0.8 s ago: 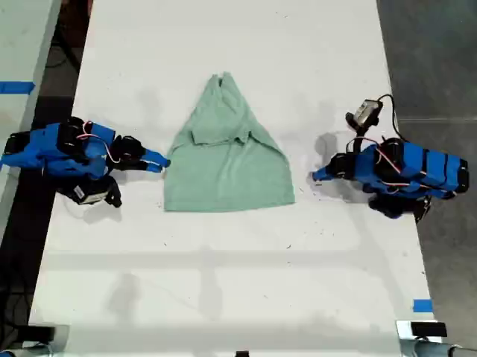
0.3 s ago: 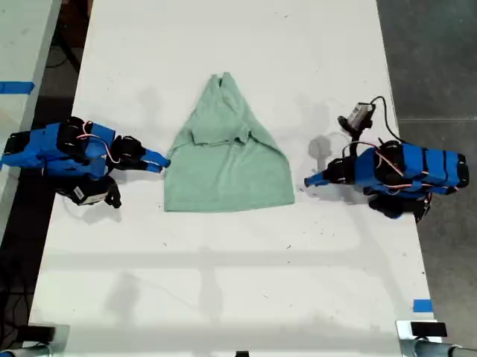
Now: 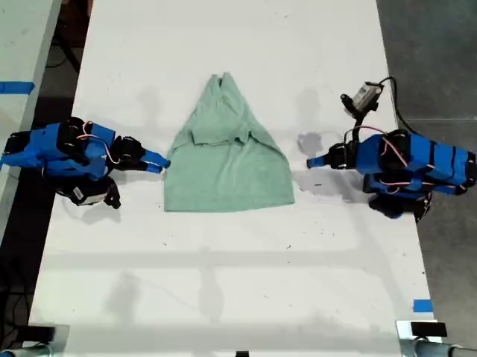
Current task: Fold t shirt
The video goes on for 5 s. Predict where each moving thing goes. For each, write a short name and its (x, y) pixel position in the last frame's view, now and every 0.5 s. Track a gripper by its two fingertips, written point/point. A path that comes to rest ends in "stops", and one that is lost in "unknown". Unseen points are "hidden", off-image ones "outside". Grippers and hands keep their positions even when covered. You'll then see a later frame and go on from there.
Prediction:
robot's right gripper: (309, 164)/(310, 165) (292, 168)/(304, 167) (289, 168)/(291, 168) (239, 171)/(241, 171) (246, 165)/(251, 164) (299, 173)/(299, 173) (315, 183)/(322, 189) stops

